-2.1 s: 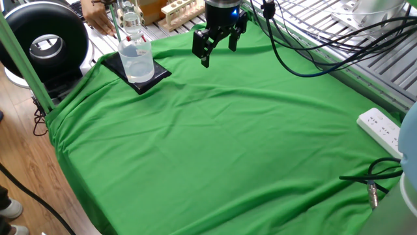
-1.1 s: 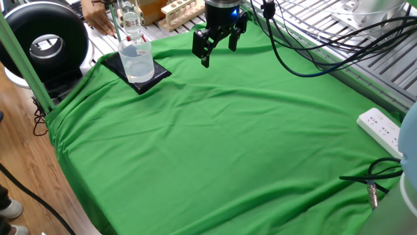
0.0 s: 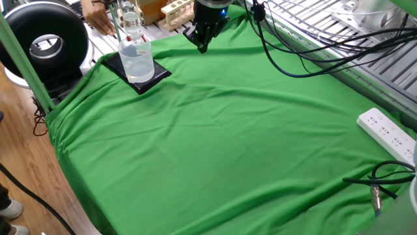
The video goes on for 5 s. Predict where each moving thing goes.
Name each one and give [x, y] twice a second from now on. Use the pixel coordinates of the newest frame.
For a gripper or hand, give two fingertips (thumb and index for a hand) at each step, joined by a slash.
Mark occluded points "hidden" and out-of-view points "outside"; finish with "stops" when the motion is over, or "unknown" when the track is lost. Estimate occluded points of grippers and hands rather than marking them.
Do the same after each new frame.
human hand: [116, 31]/[112, 35] [116, 31]/[112, 35] [116, 31]/[112, 35] [116, 30]/[112, 34] [115, 25]/[109, 29] [120, 31]/[109, 36] [126, 37]/[109, 45] [125, 38]/[107, 46] [115, 31]/[98, 35] [98, 4]/[92, 10] outside
gripper: [201, 52]/[201, 51] [200, 50]/[200, 50] [197, 47]/[197, 47] [185, 48]/[186, 48] [181, 53]/[182, 53] [179, 48]/[180, 47] [175, 43]/[176, 43] [163, 46]/[163, 46] [161, 50]/[162, 50] [165, 53]/[165, 53] [162, 55]/[163, 55]

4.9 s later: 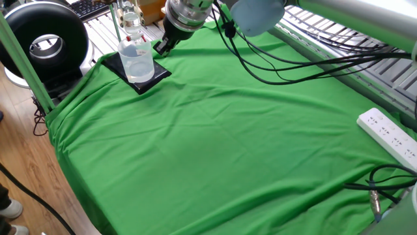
gripper: [164, 55]/[164, 55] [163, 54]/[163, 54] [172, 61]/[173, 61] [177, 65]/[177, 64] [173, 60]/[174, 60] [161, 53]/[162, 53] [148, 47]/[149, 47] [148, 40]/[148, 40] [148, 39]/[148, 39] [149, 42]/[150, 42] [150, 45]/[150, 45]

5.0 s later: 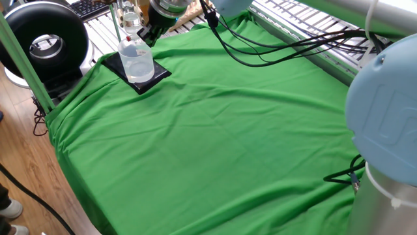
human hand: outside [109, 8]/[98, 11] [113, 11]/[97, 14] [113, 11]/[97, 14] [113, 15]/[98, 14] [113, 16]/[98, 14] [123, 32]/[111, 43] [126, 38]/[116, 55] stops
gripper: [150, 45]/[150, 45] [151, 47]/[151, 47] [145, 47]/[146, 47] [145, 43]/[145, 43] [147, 40]/[147, 40] [144, 40]/[145, 39] [144, 42]/[144, 42] [143, 43]/[144, 43] [141, 43]/[141, 43] stops

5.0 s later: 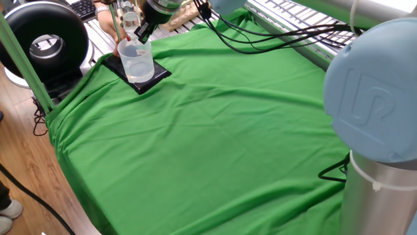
gripper: [140, 41]/[140, 40] [146, 44]/[147, 44] [148, 46]/[149, 46] [146, 43]/[147, 43] [147, 44]/[148, 43] [148, 45]/[148, 45] [145, 44]/[146, 44] [143, 43]/[144, 43] [142, 42]/[142, 41] [140, 41]/[141, 40] [138, 40]/[139, 40]

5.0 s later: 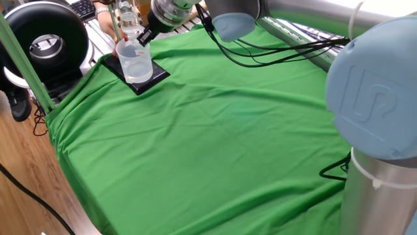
gripper: [138, 40]/[138, 39] [136, 39]/[136, 39] [138, 40]/[139, 39] [141, 42]/[141, 42] [144, 45]/[144, 44] [145, 45]/[145, 45] [142, 44]/[142, 44] [140, 43]/[140, 42] [139, 42]/[140, 42] [147, 46]/[147, 46] [154, 47]/[155, 47]

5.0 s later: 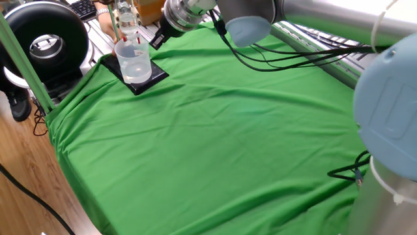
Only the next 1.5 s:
gripper: [155, 47]/[155, 47] [163, 46]/[163, 46] [178, 49]/[178, 48] [189, 50]/[189, 50]

